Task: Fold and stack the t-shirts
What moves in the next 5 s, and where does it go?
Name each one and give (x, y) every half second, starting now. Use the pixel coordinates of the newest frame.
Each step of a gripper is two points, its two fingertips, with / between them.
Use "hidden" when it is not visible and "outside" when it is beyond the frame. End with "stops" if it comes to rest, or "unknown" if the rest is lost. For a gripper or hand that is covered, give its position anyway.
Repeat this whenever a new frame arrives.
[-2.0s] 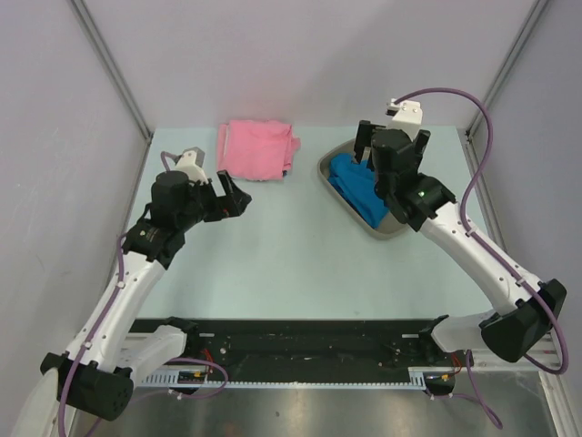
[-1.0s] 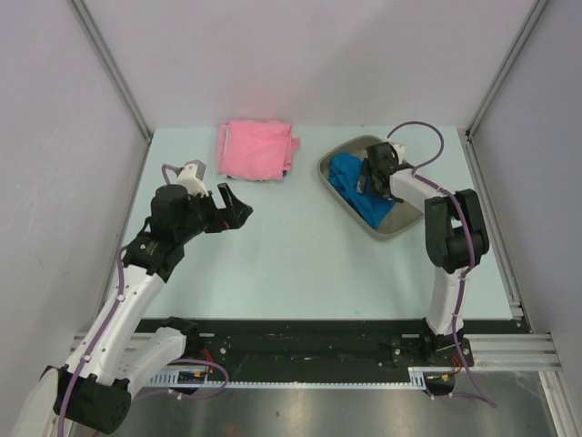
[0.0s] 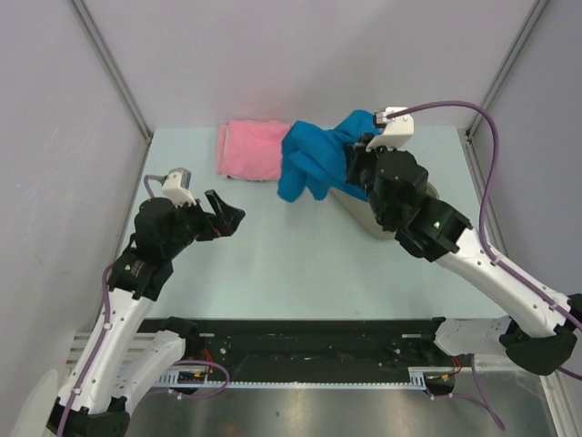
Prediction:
blue t-shirt: (329, 157) (309, 240) stops
grey-beige plastic tray: (376, 187) (376, 187) (376, 187) (376, 187) (376, 187) (376, 187) (376, 187) (381, 188) (358, 166) (263, 94) (227, 167)
robot's left gripper: (215, 215)/(243, 211) (219, 220)/(245, 215) (270, 222)/(296, 222) (354, 229)/(381, 228) (370, 229)/(393, 220) (373, 235)/(387, 227) (366, 233)/(381, 224) (364, 232)/(370, 228) (360, 230)/(362, 229) (251, 156)/(253, 155) (197, 216)/(199, 215)
robot's right gripper: (349, 145)/(350, 145) (324, 229)/(358, 221) (382, 197)/(415, 204) (423, 202)/(454, 218) (439, 207)/(469, 228) (437, 210)/(466, 231) (434, 211)/(463, 231) (430, 211)/(459, 232) (432, 211)/(460, 231) (425, 210)/(454, 230) (409, 210)/(439, 227)

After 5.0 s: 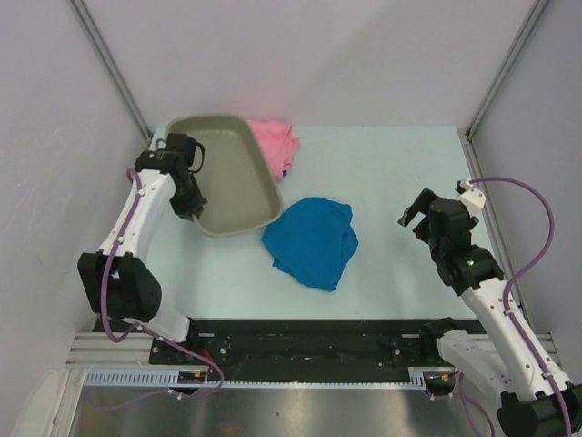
grey-beige plastic tray: (224, 175) (198, 198) (185, 198) (175, 203) (175, 203) (173, 202) (169, 199) (157, 187) (156, 175) stops
robot's left gripper: (194, 218)/(196, 217) (157, 236)/(160, 236) (132, 228)/(142, 226) (129, 200)/(162, 188) (236, 243)/(266, 238) (240, 251)/(268, 242) (211, 250)/(236, 234) (170, 240)/(194, 221) (157, 206)/(181, 188) (172, 202)/(198, 185) (248, 239)/(275, 235)
robot's right gripper: (408, 210)/(438, 227) (397, 221)/(427, 236) (389, 221)/(419, 235) (379, 223)/(409, 234) (383, 226)/(415, 237) (383, 232)/(415, 242) (373, 238)/(405, 246) (368, 237)/(400, 244) (367, 235)/(399, 243) (363, 229)/(397, 234) (327, 212)/(356, 211)

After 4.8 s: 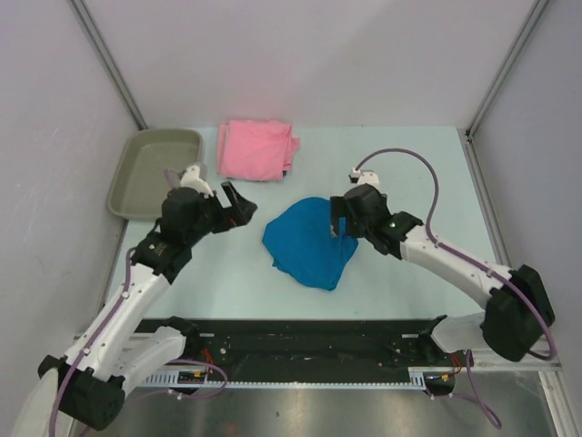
blue t-shirt: (311, 242) (311, 242) (311, 234) (355, 186) (378, 250) (378, 253) (378, 253) (378, 253) (378, 237) (394, 208) (413, 254)
robot's left gripper: (229, 213)/(256, 206) (253, 250)/(280, 247) (253, 252)/(279, 249) (254, 251)/(280, 247) (267, 255)/(292, 252) (284, 252)/(311, 248) (290, 262)/(316, 256) (296, 258)/(321, 252) (303, 252)/(305, 252) (223, 141)/(233, 139) (223, 253)/(251, 250)
robot's right gripper: (334, 224)/(366, 222) (331, 207)/(355, 209) (332, 191)/(332, 191) (431, 121)/(431, 121) (446, 181)/(488, 197) (346, 196)/(376, 197) (338, 214)/(357, 214) (350, 213)/(350, 213) (371, 180)/(371, 180) (452, 126)/(452, 126) (466, 234)/(503, 250)

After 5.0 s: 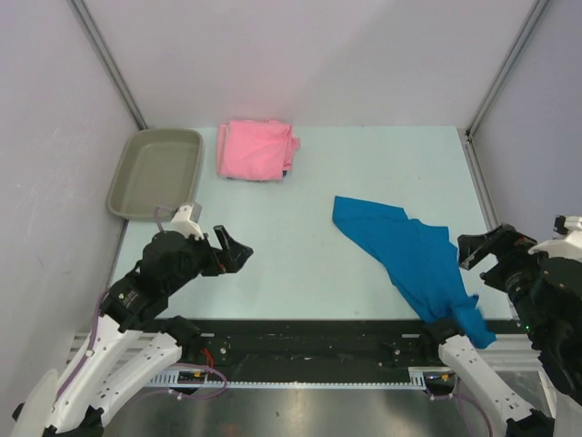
blue t-shirt: (415, 261) (415, 263) (415, 263) (415, 263) (413, 263) (403, 261) (373, 271) stops
robot's left gripper: (224, 251)/(251, 248) (268, 217)/(296, 213) (280, 221)/(307, 218) (281, 228)/(307, 225) (277, 233)/(303, 230) (262, 225)/(288, 221) (245, 224)/(272, 219) (277, 238)/(303, 236) (298, 237)/(325, 239) (285, 204)/(314, 208) (286, 214)/(314, 221)
robot's right gripper: (462, 235)/(499, 251) (405, 204)/(438, 216) (400, 213)/(428, 224) (413, 222)/(425, 228) (415, 231)/(415, 231) (349, 207)/(349, 207) (289, 291)/(320, 275) (383, 224)/(415, 232) (373, 233)/(403, 238) (371, 229)/(401, 234) (394, 209)/(425, 221)

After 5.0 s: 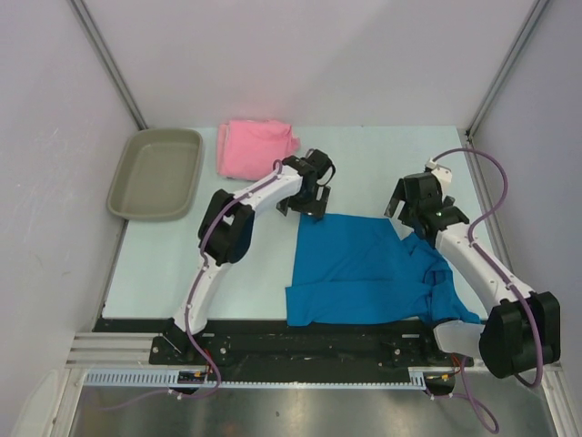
blue t-shirt: (371, 272) (371, 272) (368, 275) (356, 273) (344, 271) (336, 269) stops
robot's left gripper: (288, 215)/(315, 221) (311, 219)/(314, 220) (296, 222)/(296, 222) (251, 226)/(251, 226) (234, 227)/(234, 227) stops
robot's right gripper: (395, 210)/(425, 221) (401, 217)/(432, 230) (411, 222)/(442, 236) (409, 225)/(440, 239) (397, 233)/(425, 244) (396, 242)/(396, 242) (419, 242)/(419, 242) (405, 236)/(435, 250) (406, 213)/(427, 224) (400, 215)/(417, 224) (403, 218)/(403, 218)

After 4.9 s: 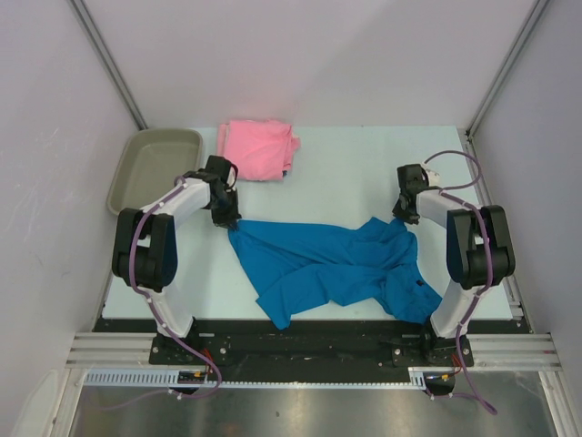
blue t-shirt: (337, 269) (337, 262) (335, 247) (333, 231) (329, 243) (325, 268) (318, 260) (311, 212) (309, 221) stops
robot's left gripper: (237, 229)/(237, 229) (235, 220)/(235, 220) (214, 149)/(214, 149) (131, 141)/(131, 141) (147, 151)/(147, 151) (214, 186)/(214, 186) (219, 184)/(219, 184) (216, 149)/(216, 149) (202, 152)/(214, 143) (201, 172)/(226, 156) (226, 240)/(253, 230)
robot's right gripper: (402, 217)/(405, 219) (406, 195)/(406, 195) (418, 129)/(418, 129) (546, 110)/(546, 110) (513, 124)/(513, 124) (432, 143)/(432, 143) (416, 151)/(416, 151) (413, 112)/(413, 112) (388, 110)/(411, 121) (375, 134)/(404, 143) (346, 202)/(375, 204)

